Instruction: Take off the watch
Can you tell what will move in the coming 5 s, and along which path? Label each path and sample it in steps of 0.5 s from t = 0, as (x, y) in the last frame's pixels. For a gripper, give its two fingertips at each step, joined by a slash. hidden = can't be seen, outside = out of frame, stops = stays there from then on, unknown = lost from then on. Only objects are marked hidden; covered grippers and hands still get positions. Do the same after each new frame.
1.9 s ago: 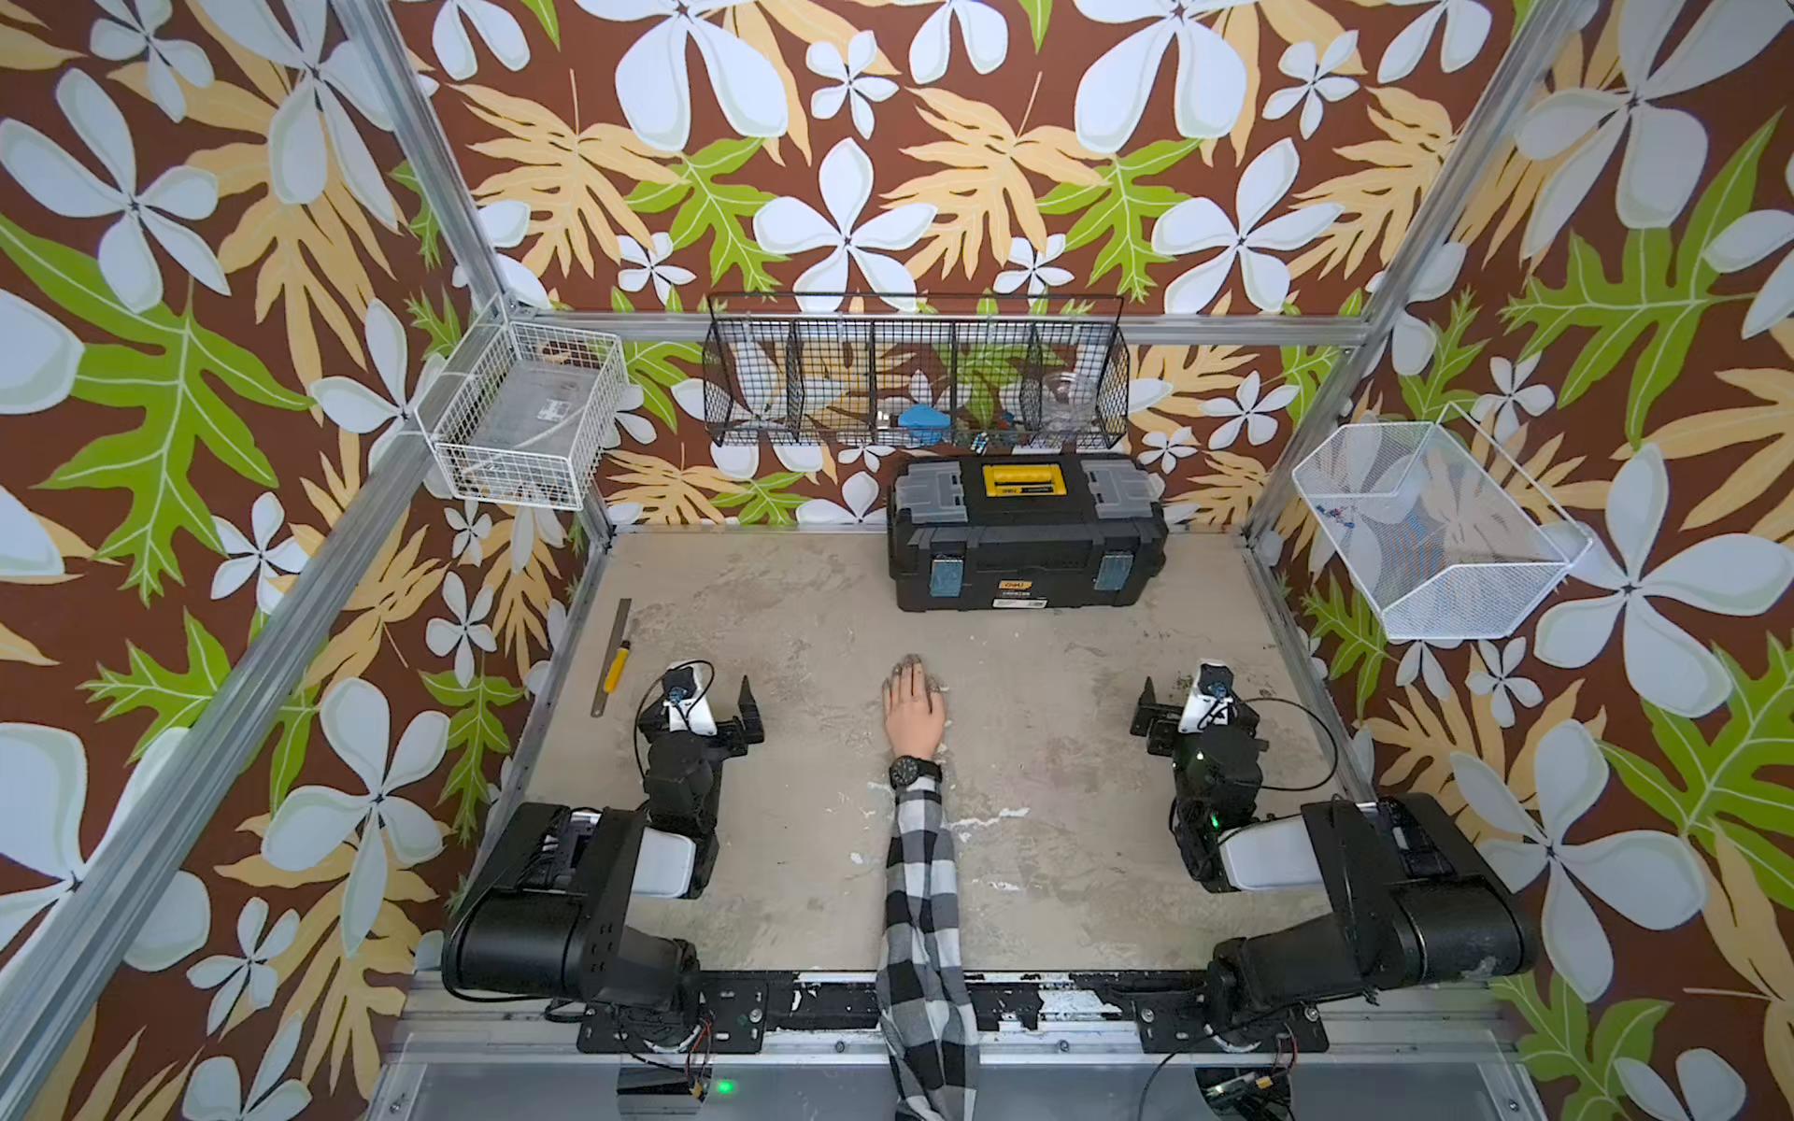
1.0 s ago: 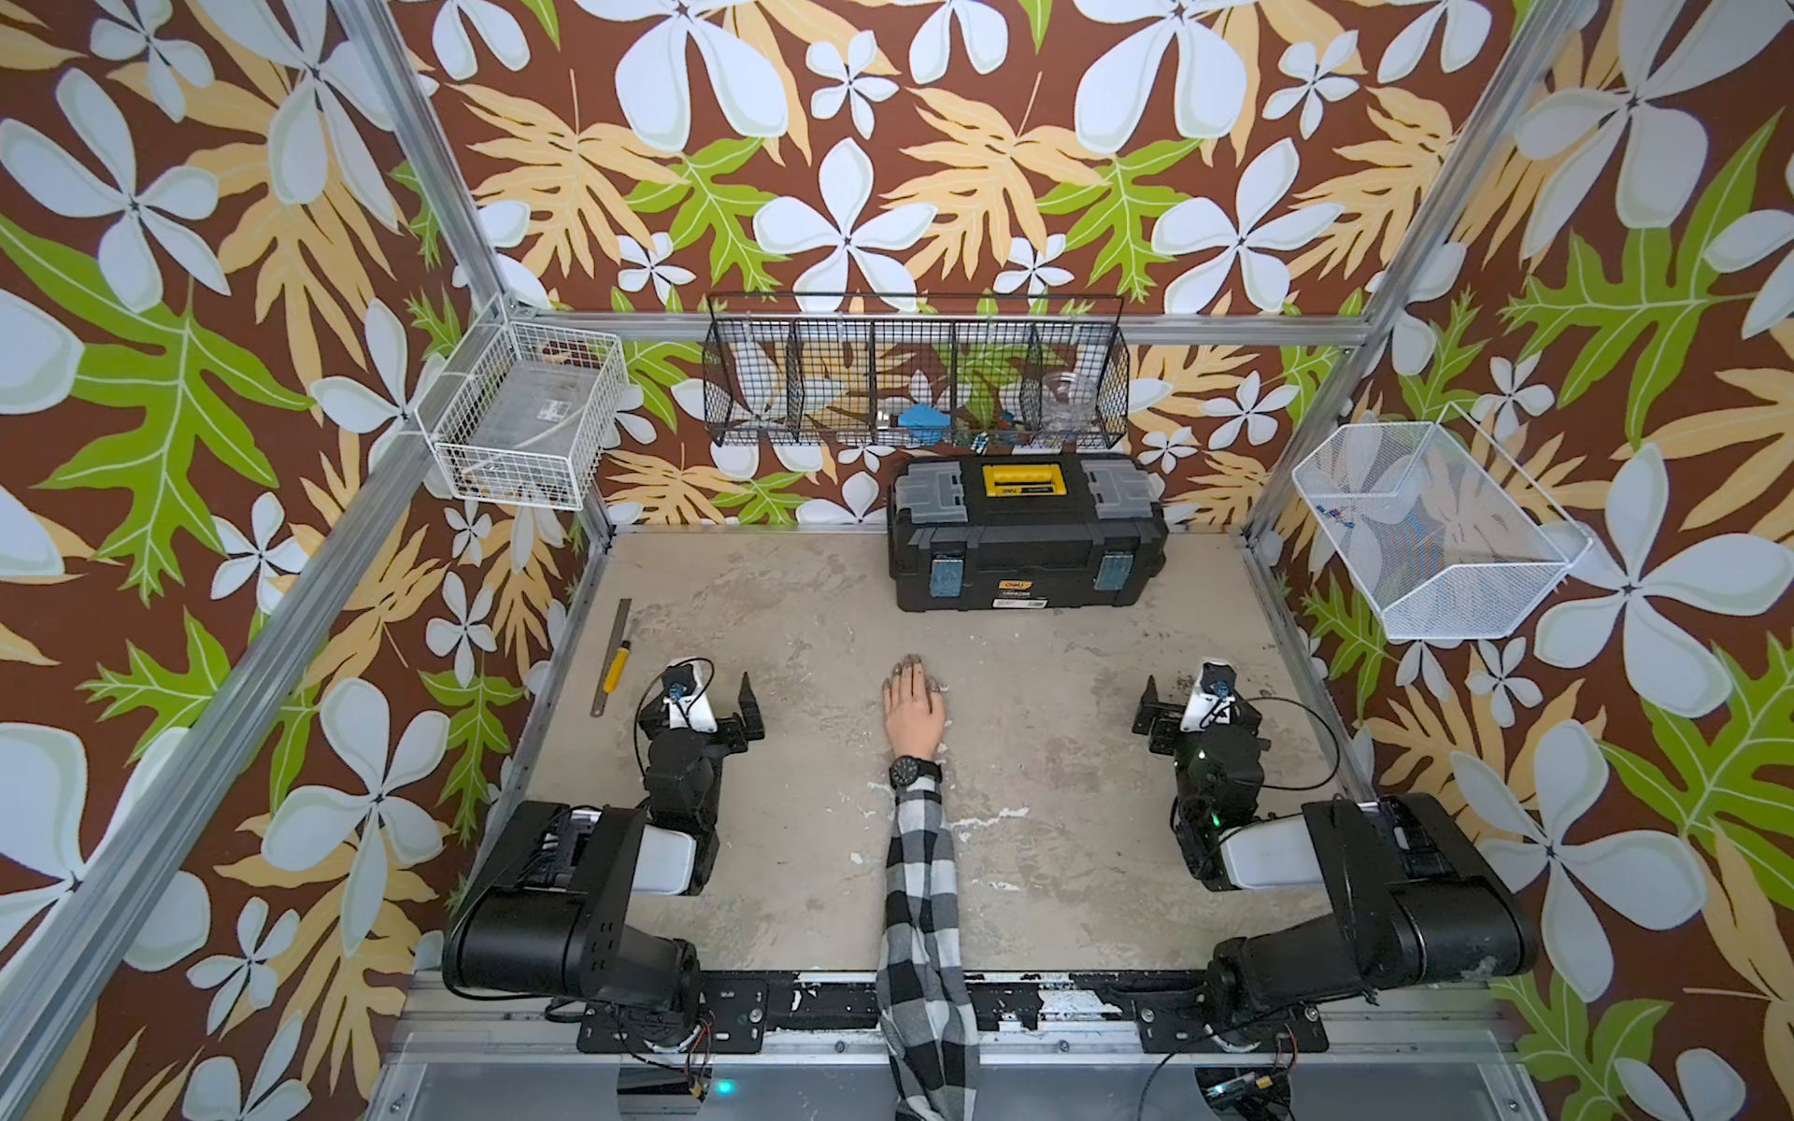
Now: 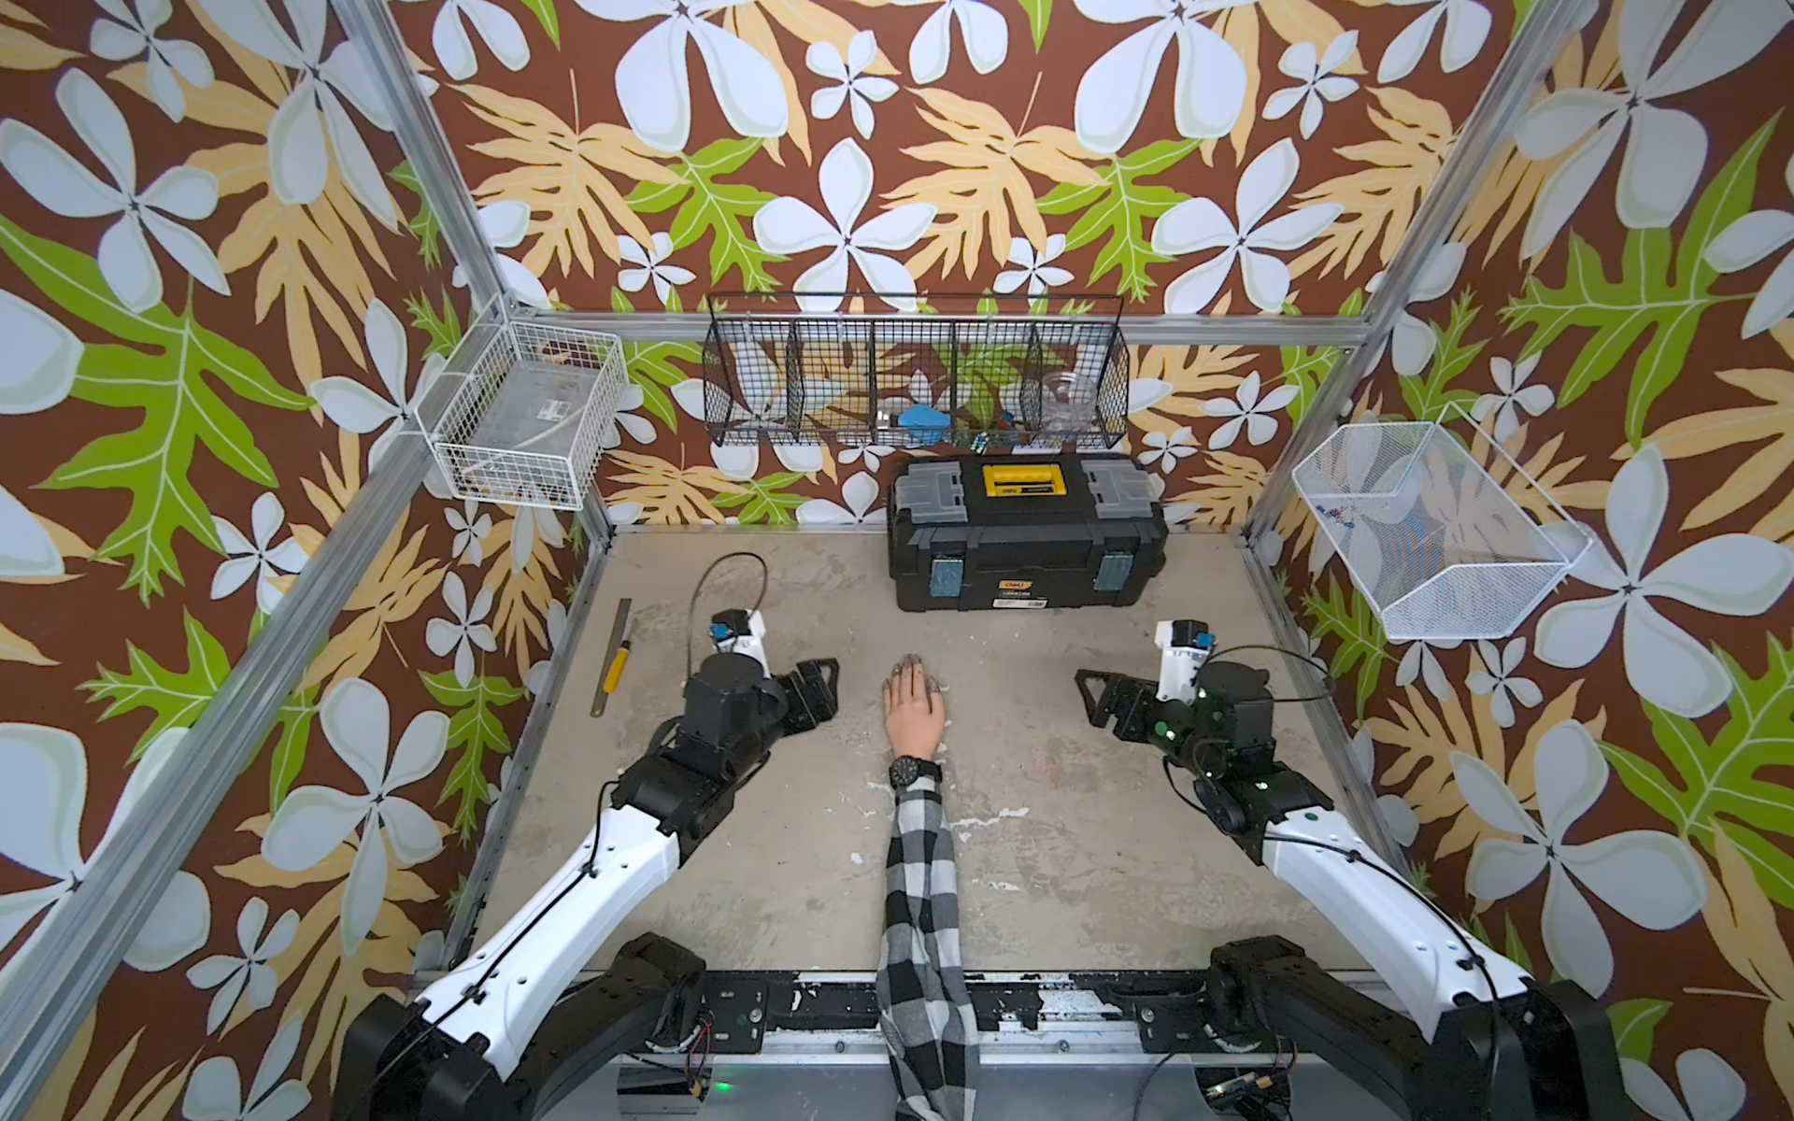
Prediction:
robot's left gripper: (789, 680)/(838, 665) (866, 768)/(917, 756) (897, 804)/(950, 797) (895, 813)/(949, 805) (894, 811)/(944, 803) (908, 814)/(942, 809) (913, 809)/(948, 805) (925, 801)/(961, 799) (944, 800)/(981, 799) stops
robot's right gripper: (1079, 674)/(1128, 684) (1041, 732)/(1081, 744) (1042, 741)/(1081, 753) (1042, 741)/(1081, 754) (1041, 743)/(1081, 757) (1040, 744)/(1080, 757) (1031, 740)/(1069, 752) (998, 741)/(1024, 755) (978, 722)/(998, 736) (966, 719)/(981, 730) (970, 721)/(974, 724)

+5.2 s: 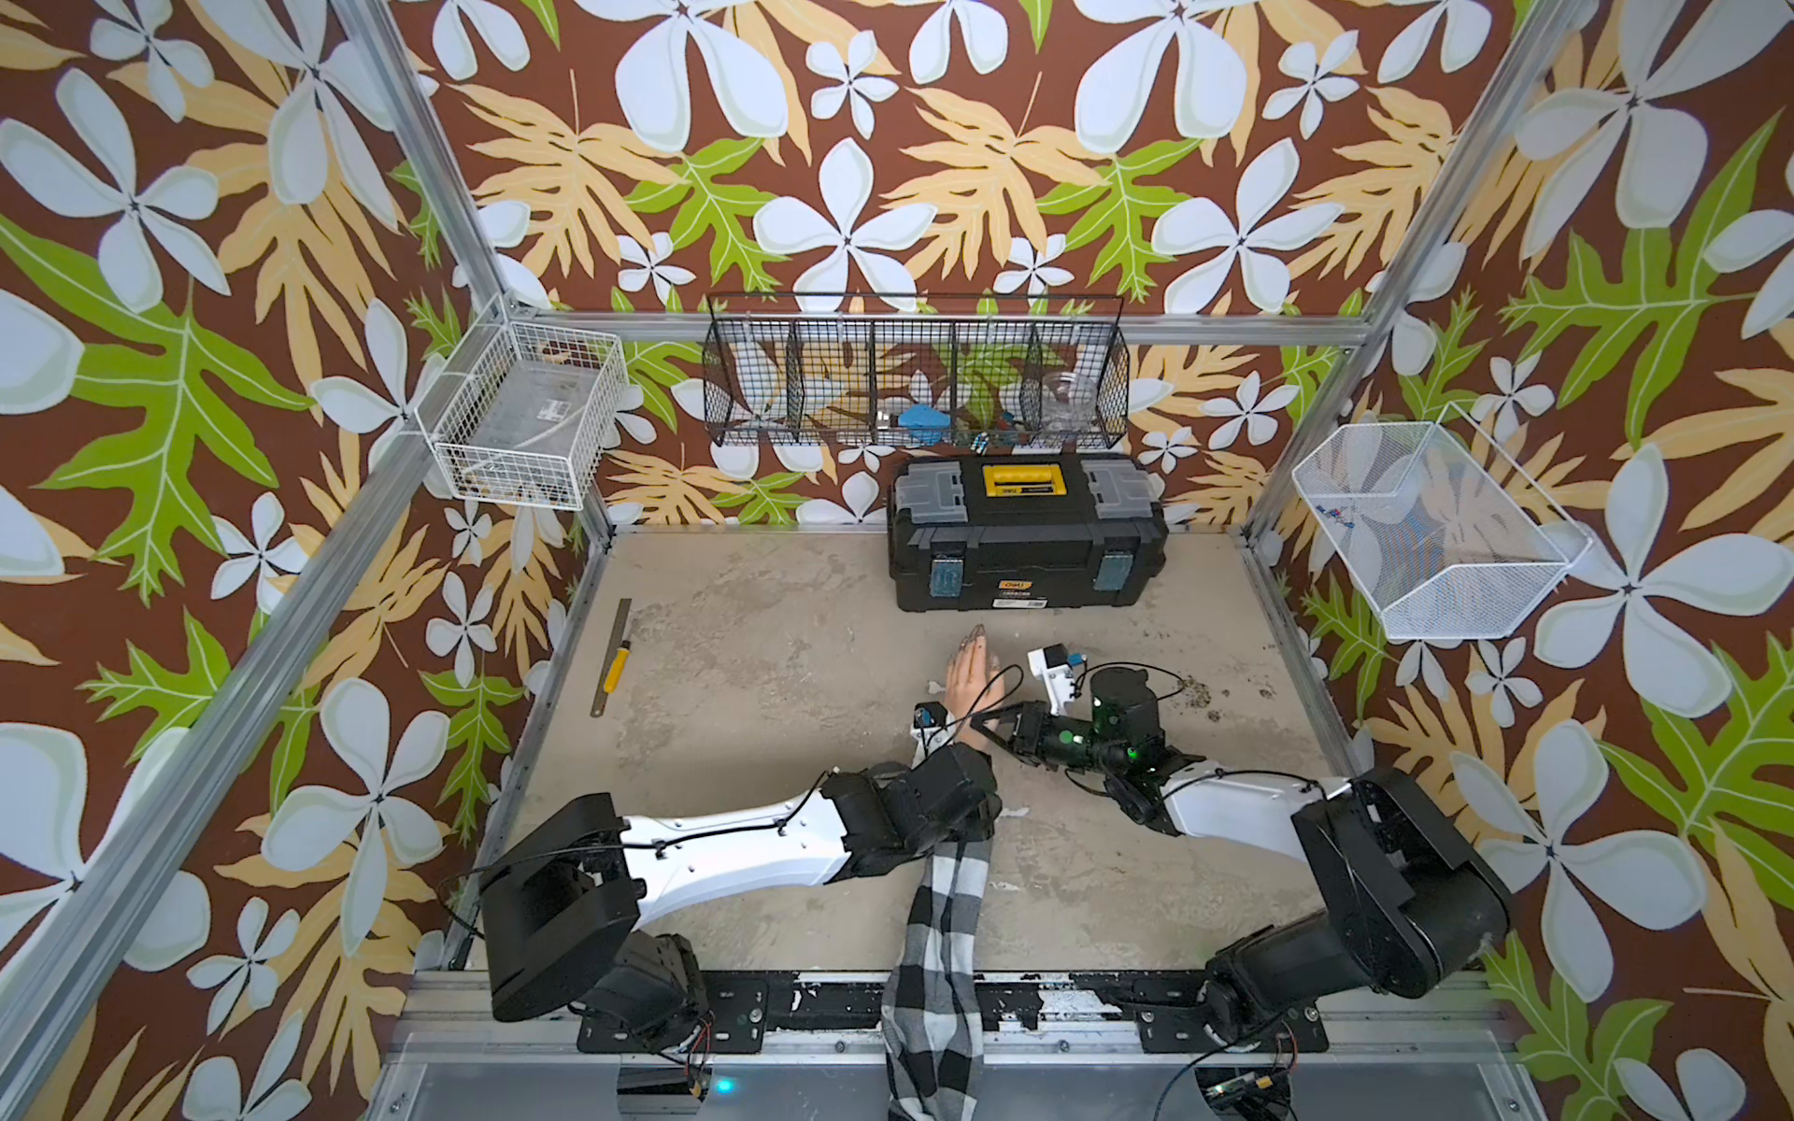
black wristwatch: hidden (995, 751) (1016, 754) (998, 762) hidden hidden hidden (933, 773) stops
mannequin arm with plaid sleeve: (947, 883) (974, 878) (991, 880) (979, 886) (949, 888) stops
robot's left gripper: (948, 799)/(993, 797) (901, 777)/(961, 768) (825, 765)/(883, 748) (785, 762)/(842, 739) (773, 766)/(828, 741) (784, 758)/(837, 735) (842, 768)/(891, 750) (860, 761)/(908, 744) (859, 772)/(903, 756) (872, 781)/(909, 768) (875, 785)/(909, 773)
robot's right gripper: (974, 720)/(978, 724) (1005, 711)/(1012, 715) (1029, 714)/(1041, 715) (982, 732)/(995, 730) (923, 754)/(959, 742) (906, 736)/(956, 724) (965, 783)/(1008, 775) (946, 804)/(984, 796) (945, 767)/(983, 758) (927, 772)/(961, 764) (923, 770)/(955, 761)

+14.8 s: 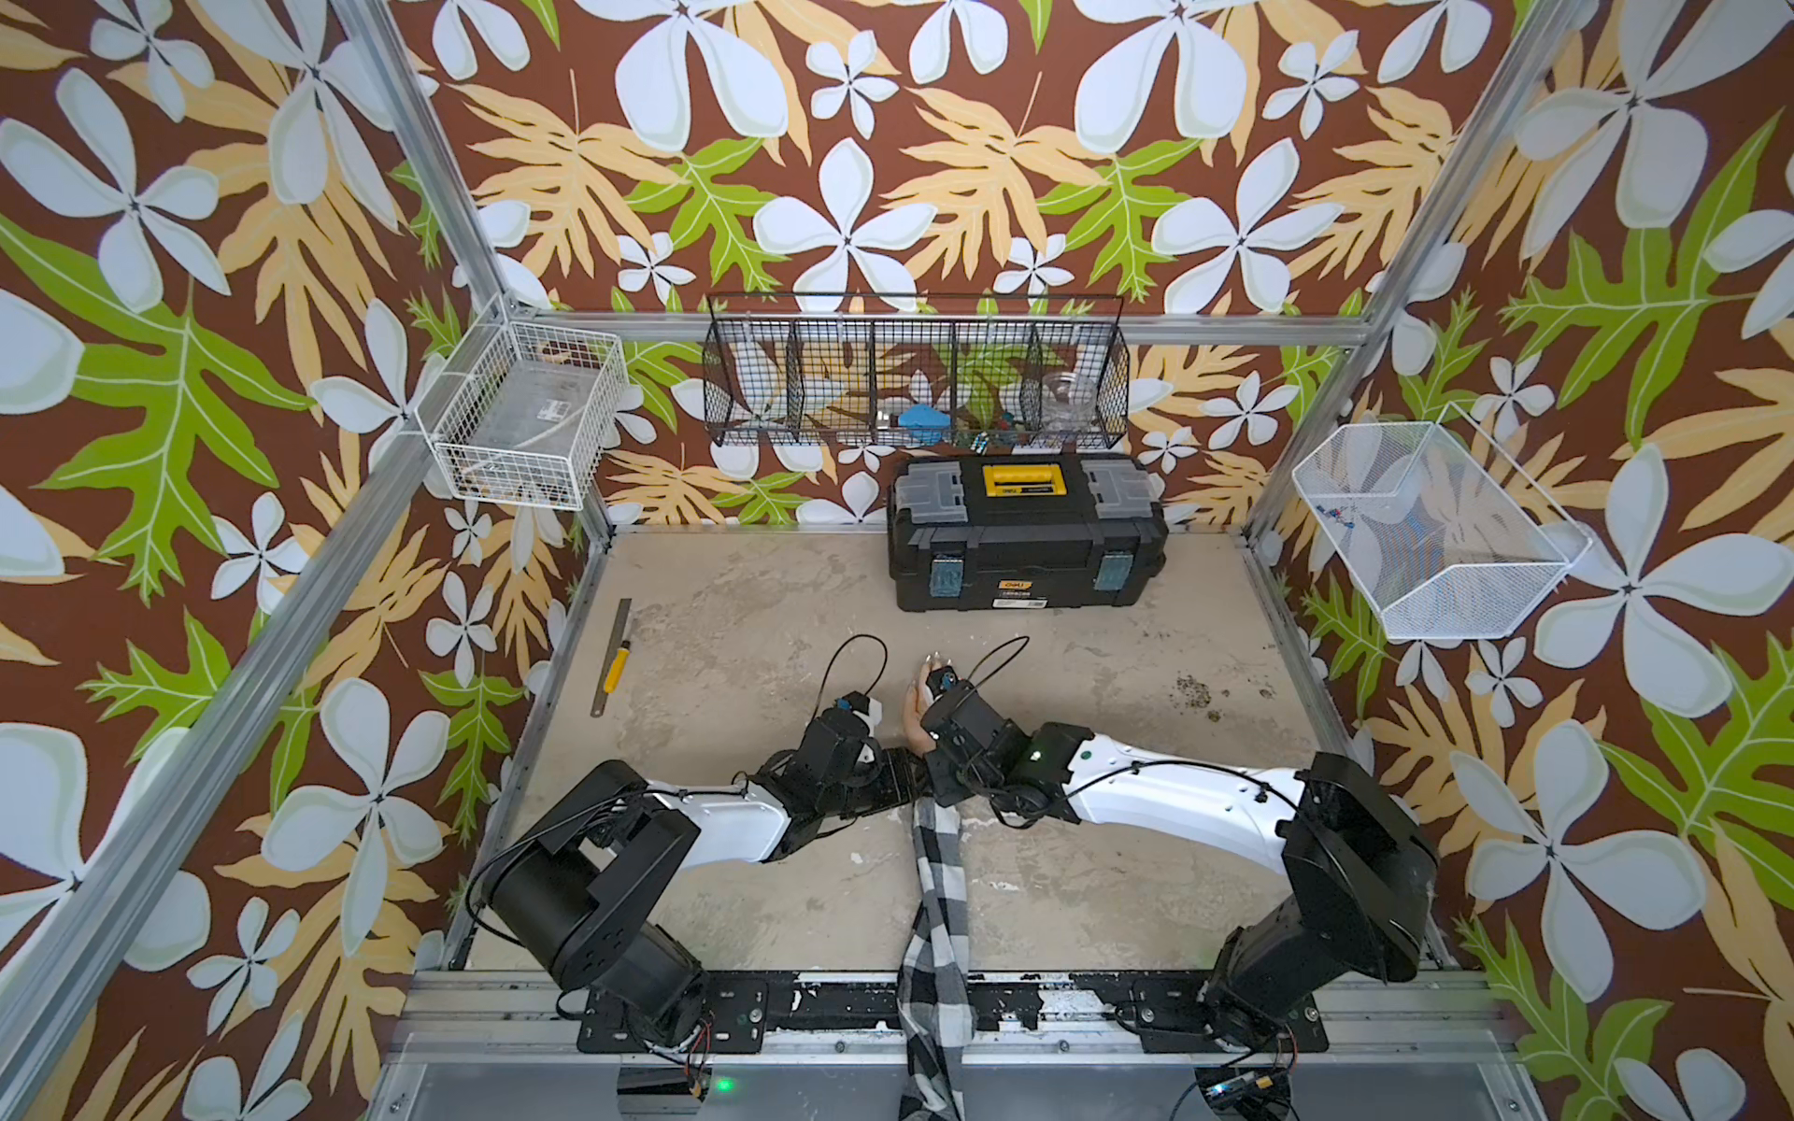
robot's left gripper: (904, 781)/(933, 771) (909, 782)/(936, 773) (909, 781)/(936, 772) (907, 760)/(939, 752) (902, 777)/(933, 769) (905, 779)/(933, 770) (895, 770)/(934, 761) (896, 777)/(938, 773) (867, 767)/(910, 762) (881, 766)/(923, 766) (894, 772)/(932, 772)

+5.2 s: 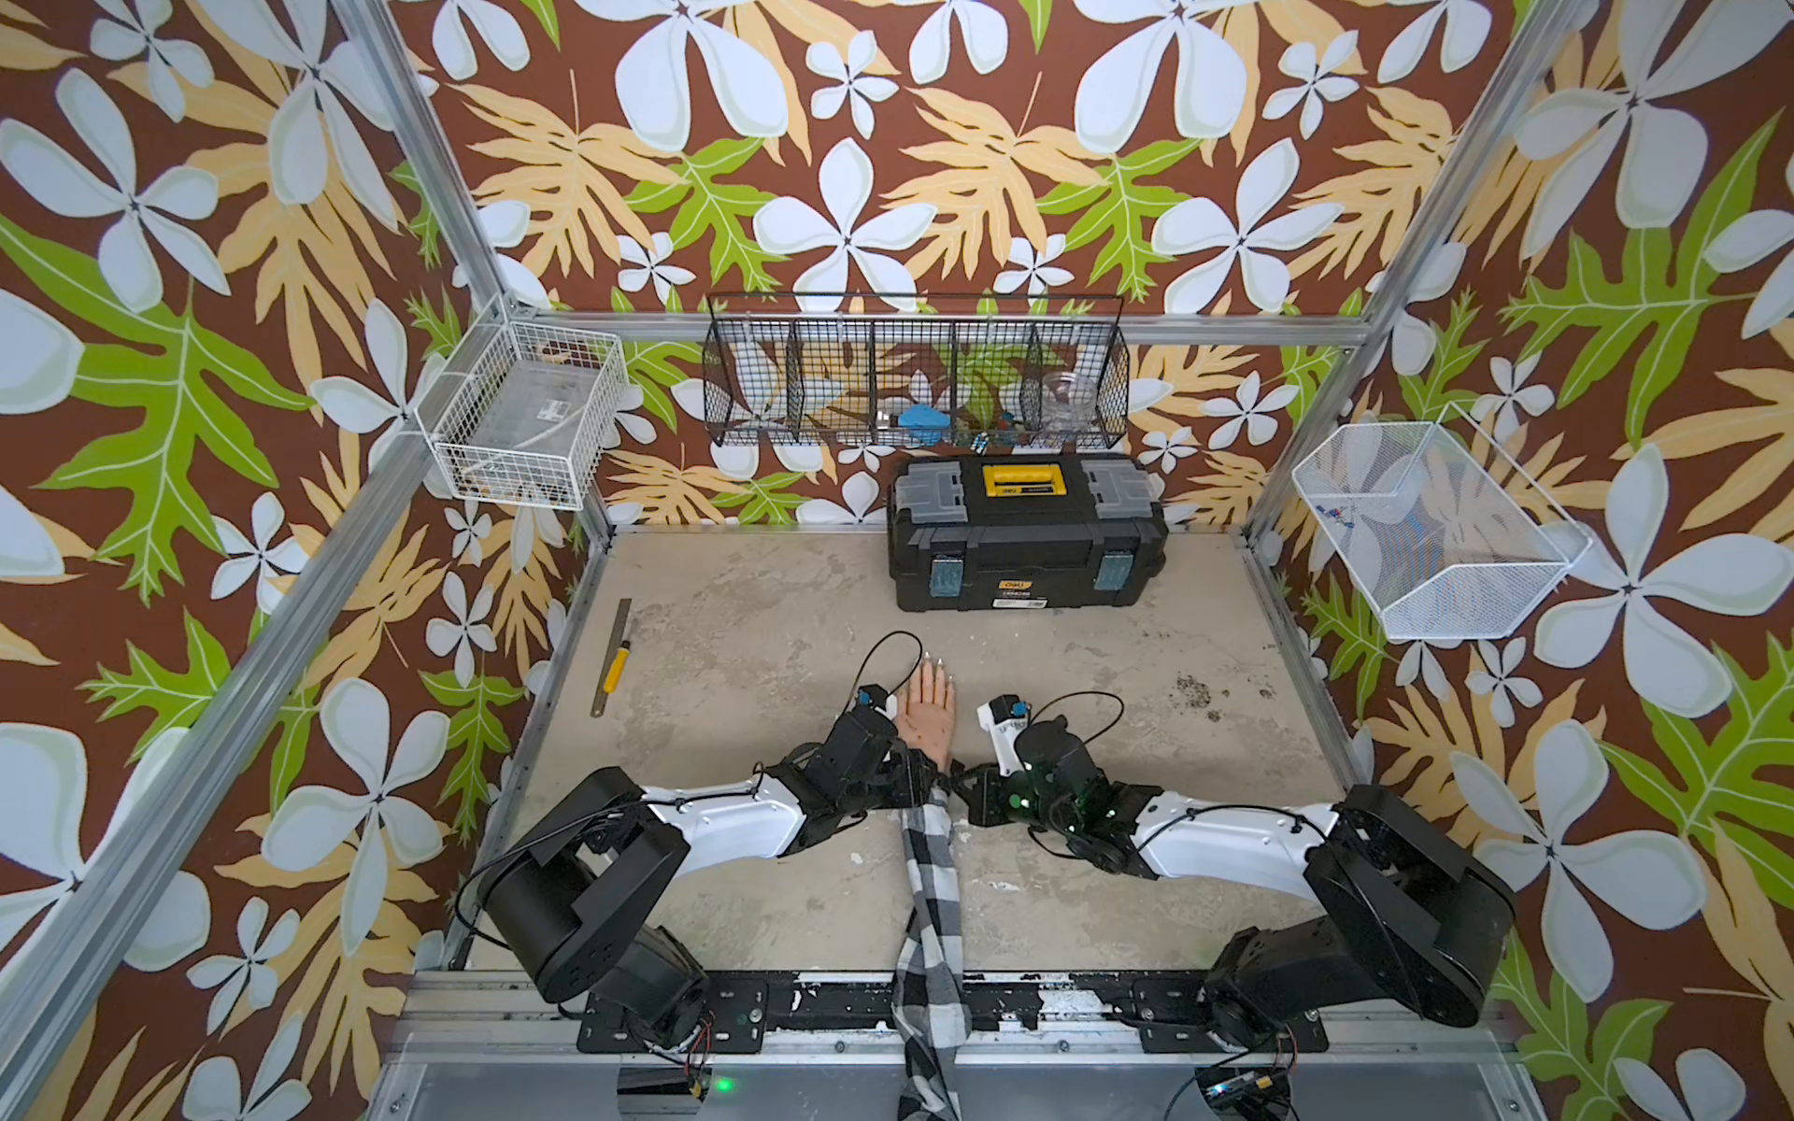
robot's left gripper: (897, 775)/(933, 772) (894, 780)/(929, 776) (881, 759)/(928, 758) (896, 749)/(928, 756) (894, 760)/(926, 765) (899, 763)/(929, 766) (898, 765)/(931, 767) (884, 756)/(931, 760) (892, 768)/(937, 780) (898, 766)/(943, 781) (871, 748)/(912, 759)

